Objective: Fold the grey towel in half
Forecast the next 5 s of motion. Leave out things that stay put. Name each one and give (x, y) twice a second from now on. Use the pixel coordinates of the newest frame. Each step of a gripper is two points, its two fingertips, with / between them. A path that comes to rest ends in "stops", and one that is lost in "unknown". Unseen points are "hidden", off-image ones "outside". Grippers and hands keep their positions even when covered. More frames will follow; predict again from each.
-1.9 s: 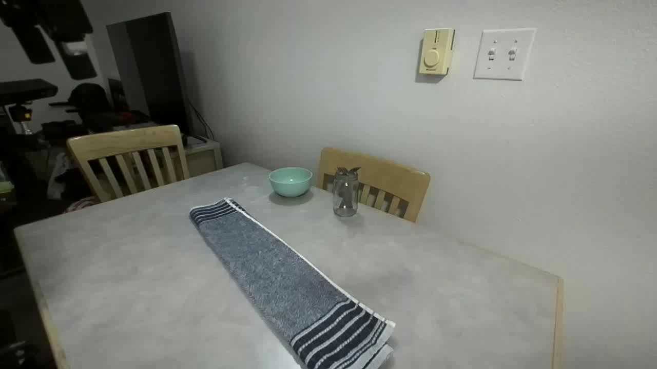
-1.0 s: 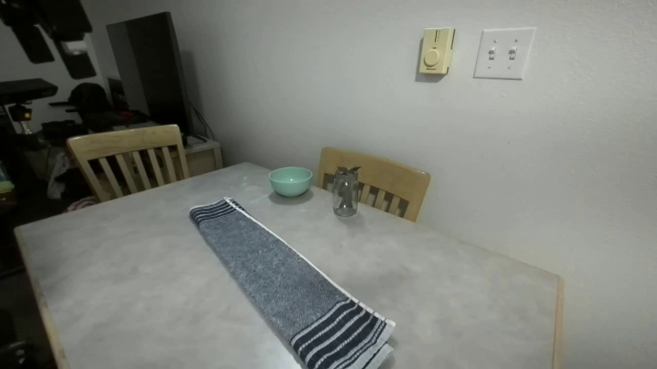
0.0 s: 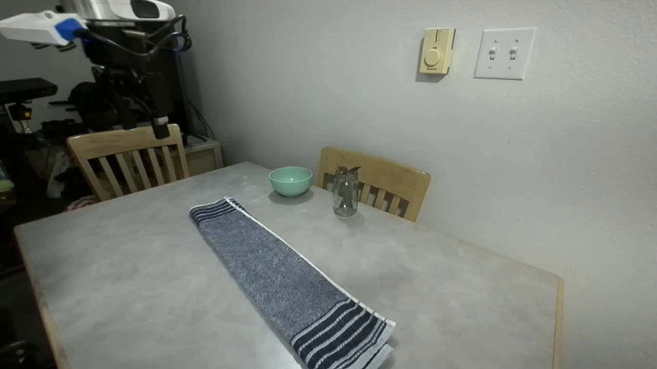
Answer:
gripper: (165, 136)/(133, 128) (176, 144)/(145, 136) (197, 155)/(170, 145) (218, 163)/(194, 153) (218, 164)/(194, 155) (229, 176)/(205, 166) (230, 176)/(206, 167) (224, 185)/(200, 176) (223, 187)/(198, 179) (222, 189)/(196, 182) (218, 206)/(192, 201)

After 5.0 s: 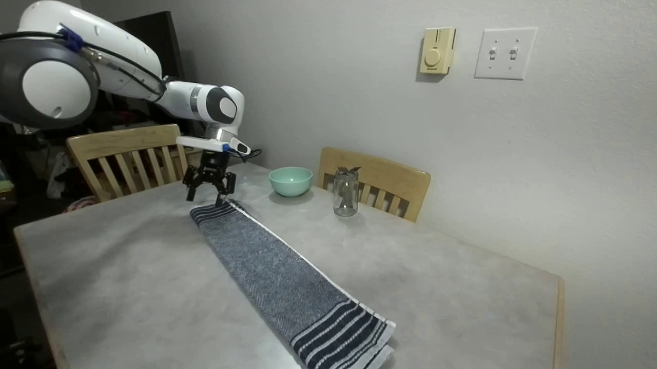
gripper: (218, 206)/(192, 201) (218, 206)/(191, 201) (212, 216)/(185, 210) (207, 221)/(181, 215) (206, 219)/(180, 213) (203, 208)/(182, 203) (202, 205)/(188, 204) (203, 205)/(190, 205) (207, 207)/(195, 209) (210, 206)/(200, 210) (213, 206)/(206, 209)

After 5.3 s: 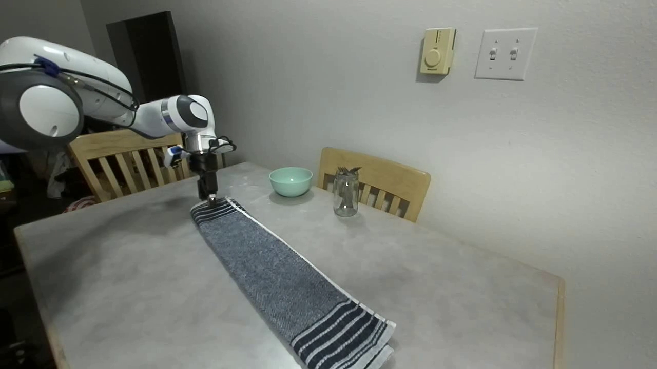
grey striped towel: (289, 285) (289, 284) (289, 284) (288, 283) (286, 281) (285, 276) (284, 271) (284, 266) (283, 265) stops
gripper: (213, 207)/(208, 210) (214, 212)/(212, 213) (214, 212)/(213, 212) (213, 211)/(211, 212) (209, 211)/(207, 211) (218, 194)/(216, 194) (234, 173)/(232, 174) (248, 160)/(246, 161) (237, 166)/(235, 167) (224, 169)/(223, 169) (224, 169)/(223, 170)

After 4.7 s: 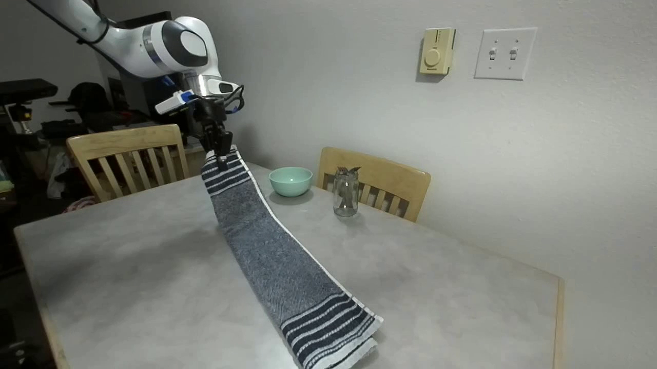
grey striped towel: (279, 262) (279, 262) (278, 260) (276, 256) (273, 252) (273, 252) (279, 256) (287, 259) (292, 259) (300, 270) (308, 295)
gripper: (224, 169)/(223, 170) (224, 170)/(222, 170) (216, 167)/(215, 167) (224, 152)/(223, 152) (220, 149)/(219, 147) (220, 155)/(218, 154) (247, 163)/(245, 162) (268, 166)/(266, 165) (285, 173)/(283, 172) (306, 188)/(304, 187) (317, 251)/(311, 243)

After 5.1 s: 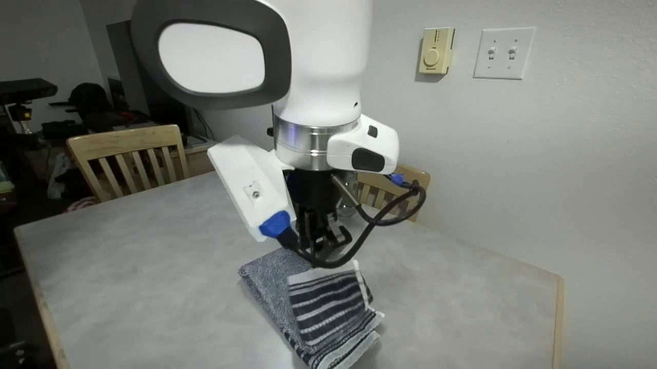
gripper: (319, 265)/(308, 250) (329, 240)/(299, 213) (300, 208)/(282, 191) (291, 250)/(288, 244) (292, 288)/(289, 278) (304, 306)/(291, 279) (318, 298)/(298, 270) (327, 306)/(307, 283) (329, 306)/(308, 284) (329, 300)/(308, 279) (327, 309)/(306, 287)

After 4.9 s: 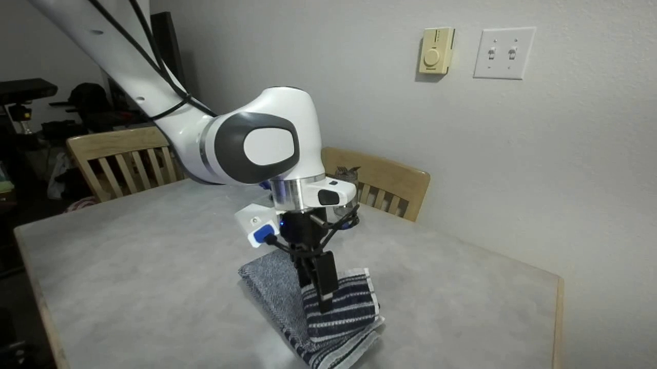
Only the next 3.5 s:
grey striped towel: (309, 301) (309, 302) (310, 303) (314, 304) (320, 309) stops
gripper: (327, 308)/(306, 286) (326, 311)/(309, 293) (324, 305)/(318, 299) (335, 302)/(334, 301) (335, 316)/(327, 294) (324, 286)/(305, 247) (309, 221)/(289, 194) (299, 164)/(283, 150)

